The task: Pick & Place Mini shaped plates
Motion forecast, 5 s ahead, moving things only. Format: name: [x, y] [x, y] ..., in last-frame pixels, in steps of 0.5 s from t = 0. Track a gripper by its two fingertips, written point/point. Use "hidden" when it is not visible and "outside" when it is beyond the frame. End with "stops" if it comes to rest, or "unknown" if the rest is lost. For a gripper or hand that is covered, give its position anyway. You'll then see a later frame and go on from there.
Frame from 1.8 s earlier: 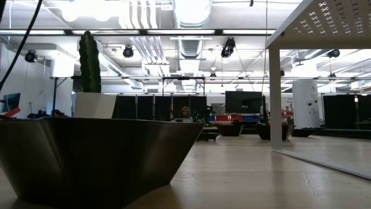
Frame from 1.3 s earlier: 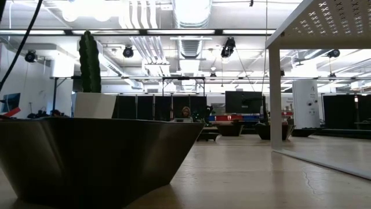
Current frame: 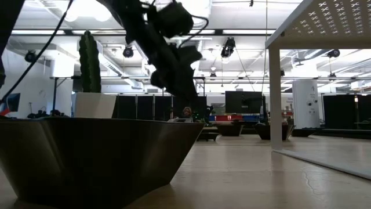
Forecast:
small black footed plate: [207, 136] [207, 136] [208, 136] [211, 136] [213, 132] [220, 117] [233, 77] [259, 20] hidden hidden hidden
robot's left gripper: [193, 105]/[197, 104] [193, 121]/[197, 120] [196, 138]/[200, 138] [200, 134]/[200, 134] [205, 127]/[205, 127] [214, 108]/[214, 108] [224, 71]/[224, 71] [245, 11]/[245, 11] outside outside outside

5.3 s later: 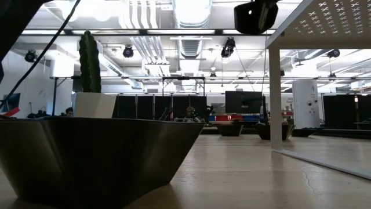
black star-shaped dish: [93, 160] [93, 160] [93, 160] [93, 160] [93, 160] [93, 160] [93, 160] [93, 160] [97, 159] [101, 158] [175, 14]
robot's left gripper: outside outside outside outside outside outside outside [139, 100]/[128, 98] [123, 137]/[111, 137] [119, 135]/[118, 135] [169, 13]/[169, 13]

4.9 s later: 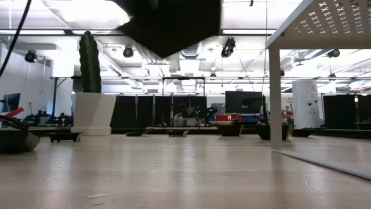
black star-shaped dish: [169, 17] [199, 2] hidden hidden hidden hidden hidden hidden hidden hidden hidden
robot's left gripper: [157, 27]/[157, 27] [184, 8]/[184, 8] outside outside outside outside outside outside outside outside outside

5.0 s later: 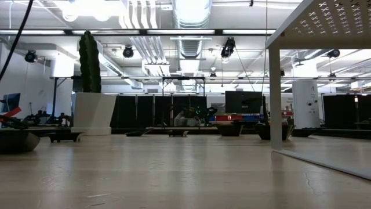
robot's left gripper: outside outside outside outside outside outside outside [151, 45]/[152, 45] [99, 80]/[102, 83] [72, 109]/[74, 113] [68, 125]/[70, 129]

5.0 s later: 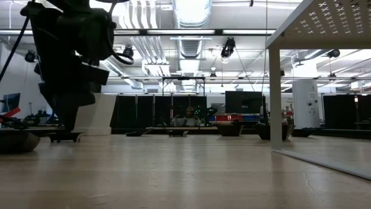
small black footed plate: [64, 137] [64, 136] [66, 137] [66, 137] [81, 129] [126, 113] [174, 123] [203, 132] [203, 137] stops
robot's left gripper: [68, 125]/[70, 129] [65, 133]/[67, 137] [67, 131]/[69, 136] [65, 133]/[65, 138] [71, 133]/[71, 133] [131, 105]/[131, 105] [190, 118]/[190, 118] [202, 132]/[202, 132] [201, 136]/[201, 137] [204, 120]/[205, 122] [188, 106]/[191, 107]

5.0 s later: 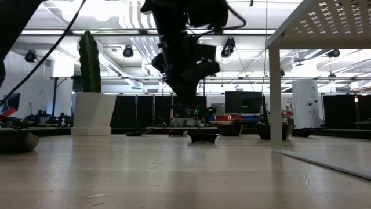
small black footed plate: [203, 138] [203, 138] [203, 138] [203, 138] [203, 138] [203, 138] [203, 135] [206, 119] [208, 103] [209, 93] hidden
robot's left gripper: [188, 106]/[191, 107] [180, 100]/[183, 101] [155, 47]/[157, 46] [136, 37]/[138, 36] [134, 34]/[135, 33] [134, 34]/[135, 33] [134, 34]/[135, 33] [134, 35]/[135, 34] [134, 35]/[135, 34] [134, 35]/[135, 34] [138, 32]/[139, 30]
robot's right gripper: outside outside [254, 2]/[254, 2] [230, 46]/[230, 46] [212, 87]/[213, 87] [206, 116]/[206, 115] [202, 131]/[203, 130] [203, 137]/[203, 137] [202, 123]/[202, 123] [223, 52]/[223, 52] outside

